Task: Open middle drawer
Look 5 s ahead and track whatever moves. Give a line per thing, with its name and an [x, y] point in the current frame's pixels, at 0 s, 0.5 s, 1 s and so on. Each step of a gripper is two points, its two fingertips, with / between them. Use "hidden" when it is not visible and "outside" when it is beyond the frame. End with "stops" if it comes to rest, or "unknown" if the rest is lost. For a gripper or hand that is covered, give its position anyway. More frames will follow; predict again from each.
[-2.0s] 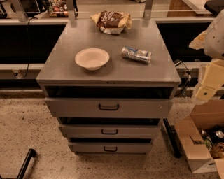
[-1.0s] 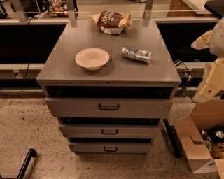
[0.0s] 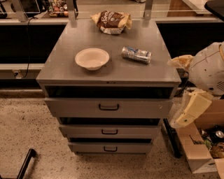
white gripper with yellow fingers: [168, 63]/[172, 126] [156, 86]/[157, 144] [142, 116]/[138, 172] [138, 123]/[137, 178] [134, 126]/[137, 177] [131, 128]/[137, 176] [131, 128]/[137, 176] [131, 130]/[138, 174] [136, 128]/[139, 168] [141, 124]/[142, 161] [143, 121]/[143, 156]

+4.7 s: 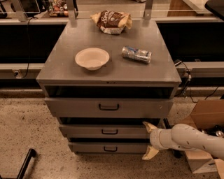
grey middle drawer with black handle: [110, 129] [110, 129] [110, 129] [110, 129] [110, 131] [110, 133] [110, 134] [110, 134] [110, 134] [110, 134] [110, 137]
white gripper with yellow fingers: [143, 122]/[143, 159] [143, 121]/[144, 155] [143, 121]/[142, 150] [141, 123]/[140, 143] [139, 126]/[138, 140] [137, 131]/[136, 140] [137, 132]/[136, 143] [136, 130]/[137, 149] [136, 124]/[139, 154] [135, 125]/[138, 156] [134, 135]/[137, 159]

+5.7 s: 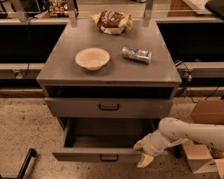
grey middle drawer with black handle: [110, 141] [109, 144] [109, 145] [109, 145] [109, 145] [109, 145] [109, 145] [109, 147] [109, 149] [109, 151] [109, 153]
white gripper with yellow fingers: [134, 149]/[138, 166] [131, 145]/[138, 167] [129, 134]/[136, 159] [129, 135]/[131, 144] [130, 139]/[131, 142] [132, 143]/[133, 145] [131, 144]/[132, 146] [128, 153]/[129, 155] [128, 157]/[129, 159] [125, 161]/[126, 163] [126, 162]/[127, 164]

